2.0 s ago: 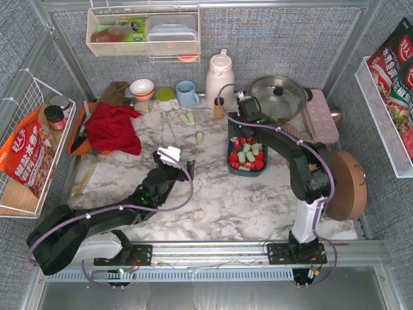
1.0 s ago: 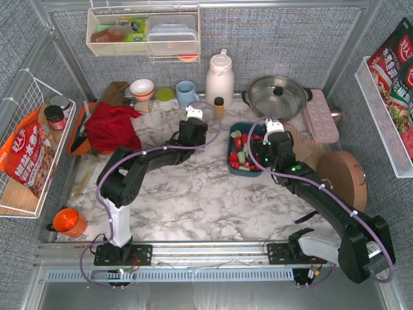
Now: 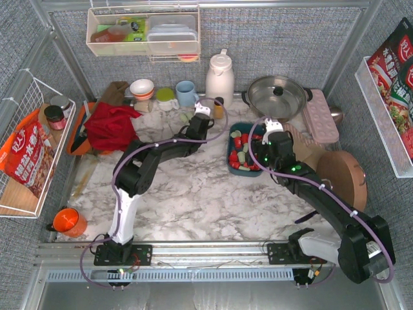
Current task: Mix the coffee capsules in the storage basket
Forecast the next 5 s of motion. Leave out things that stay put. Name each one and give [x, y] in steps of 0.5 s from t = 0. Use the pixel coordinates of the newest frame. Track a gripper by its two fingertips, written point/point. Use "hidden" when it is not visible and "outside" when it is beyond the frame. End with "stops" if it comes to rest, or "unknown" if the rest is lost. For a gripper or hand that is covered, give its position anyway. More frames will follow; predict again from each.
robot's left gripper: [197, 132]/[202, 133] [201, 134]/[207, 136] [212, 152]/[216, 158] [218, 152]/[221, 159] [219, 153]/[222, 159] [215, 148]/[224, 165] [195, 143]/[212, 159] [177, 132]/[199, 134] [172, 129]/[191, 129] [171, 119]/[186, 117] [176, 118]/[186, 116]
robot's right gripper: [246, 154]/[263, 152] [239, 150]/[255, 147] [229, 147]/[244, 144] [219, 154]/[231, 151] [214, 156]/[223, 154] [218, 155]/[225, 154] [242, 153]/[252, 152] [243, 156]/[261, 155] [249, 159]/[267, 158] [246, 158]/[264, 157] [245, 159]/[263, 158]

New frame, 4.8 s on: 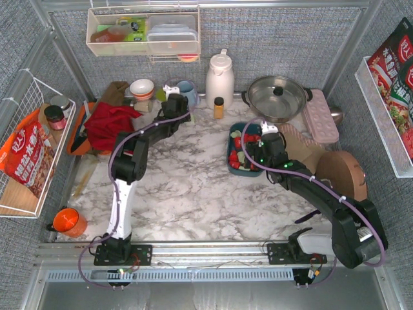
light green coffee capsule: hidden hidden hidden [200, 144] [214, 151] hidden hidden hidden hidden [233, 161] [233, 161]
robot's left gripper: [173, 116]/[187, 113] [176, 120]/[184, 119] [175, 125]/[181, 124] [193, 139]/[199, 142] [215, 148]/[219, 155] [222, 151]/[225, 159] [222, 151]/[226, 160] [215, 146]/[226, 168] [201, 135]/[218, 149] [191, 140]/[210, 149] [187, 125]/[207, 129]
robot's right gripper: [245, 159]/[263, 158] [245, 159]/[262, 158] [244, 158]/[262, 157] [236, 149]/[253, 148] [220, 156]/[233, 152] [216, 156]/[227, 152] [216, 157]/[222, 155] [226, 154]/[233, 152] [240, 161]/[249, 159] [232, 152]/[246, 150] [242, 151]/[263, 149]

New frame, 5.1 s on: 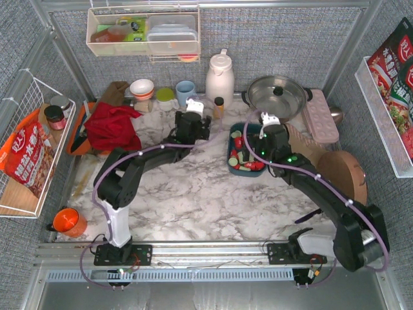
light green coffee capsule: hidden hidden hidden hidden hidden [190, 147] [197, 154] [209, 169] [217, 180] hidden hidden
robot's left gripper: [184, 124]/[205, 126] [171, 121]/[186, 118] [181, 117]/[193, 115] [180, 118]/[190, 117] [181, 120]/[187, 120] [182, 131]/[188, 132] [194, 155]/[199, 160] [213, 170]/[217, 176] [220, 176]/[224, 182] [221, 173]/[225, 180] [221, 172]/[226, 179]
robot's right gripper: [243, 151]/[265, 149] [258, 150]/[279, 154] [256, 147]/[275, 151] [254, 146]/[274, 150] [253, 148]/[272, 151] [242, 149]/[260, 149] [230, 153]/[248, 147] [224, 164]/[243, 156] [213, 175]/[230, 166] [214, 174]/[230, 167] [213, 176]/[226, 171]

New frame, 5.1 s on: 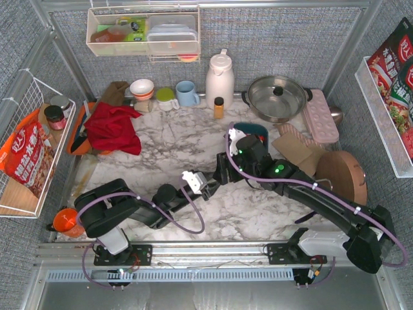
robot's left gripper: [222, 172]/[226, 179] [221, 172]/[226, 179] [214, 167]/[228, 186] [192, 164]/[211, 177] [177, 163]/[198, 171] [167, 161]/[190, 166] [154, 160]/[178, 162] [158, 160]/[182, 162] [147, 159]/[172, 160] [97, 169]/[119, 161] [98, 162]/[118, 154]
robot's right gripper: [213, 176]/[225, 171] [215, 175]/[223, 172] [223, 168]/[231, 165] [253, 156]/[261, 155] [241, 160]/[262, 158] [265, 161]/[288, 162] [275, 163]/[297, 165] [286, 164]/[308, 170] [270, 159]/[291, 160] stops

